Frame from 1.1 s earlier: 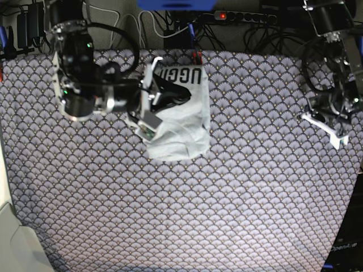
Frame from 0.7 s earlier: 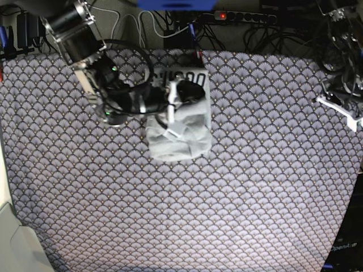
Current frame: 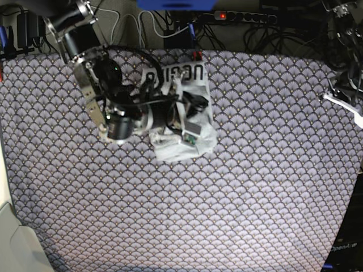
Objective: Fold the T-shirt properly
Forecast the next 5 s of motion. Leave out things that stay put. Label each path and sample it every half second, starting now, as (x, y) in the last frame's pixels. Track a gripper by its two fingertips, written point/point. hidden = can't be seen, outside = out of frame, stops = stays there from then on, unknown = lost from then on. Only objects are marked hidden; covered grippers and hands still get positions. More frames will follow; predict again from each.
robot's left gripper: (330, 99)/(330, 99) (330, 94)/(330, 95) (331, 96)/(331, 96) (343, 97)/(342, 97) (343, 80)/(343, 80) (342, 65)/(342, 65) (332, 51)/(332, 51) (291, 21)/(291, 21) outside outside (254, 6)/(254, 6)
robot's right gripper: (204, 101)/(203, 102) (204, 125)/(203, 125) (203, 135)/(203, 136) (190, 150)/(190, 151) (157, 101)/(156, 102) (164, 91)/(163, 92) (117, 93)/(116, 94) (59, 43)/(58, 44) (67, 1)/(66, 1) (106, 0)/(105, 0) (99, 10)/(98, 10)

